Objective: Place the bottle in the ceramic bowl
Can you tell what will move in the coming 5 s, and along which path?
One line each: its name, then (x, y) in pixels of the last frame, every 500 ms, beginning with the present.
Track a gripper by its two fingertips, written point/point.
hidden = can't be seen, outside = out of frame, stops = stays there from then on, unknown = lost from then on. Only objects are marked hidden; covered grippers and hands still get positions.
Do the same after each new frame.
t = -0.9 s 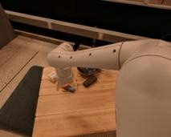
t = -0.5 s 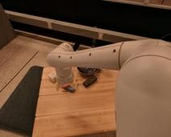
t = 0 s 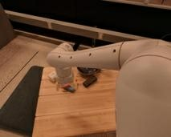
robot's right gripper: (60, 90)/(77, 88) (60, 90)/(77, 88) (60, 90)/(77, 88) (60, 80)/(76, 80) (61, 78)/(77, 78) (57, 71)/(73, 68) (50, 71)/(64, 68) (48, 72)/(61, 68) (54, 67)/(67, 66) (60, 63)/(72, 66) (58, 60)/(70, 63)

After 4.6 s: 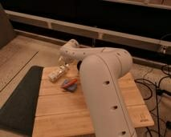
small clear bottle with white label: (58, 74) (58, 74) (58, 74) (58, 74) (56, 74) (57, 73) (63, 61) (77, 56) (82, 58) (84, 62) (86, 63)
robot's right gripper: (61, 62)/(73, 66) (56, 59)/(68, 63) (54, 64)/(66, 68) (56, 68)/(67, 72) (54, 71)/(62, 73) (58, 71)/(59, 71) (62, 60)/(63, 60) (79, 52)/(80, 52) (86, 56)/(87, 56) (87, 60)/(87, 60) (89, 61)/(91, 61)

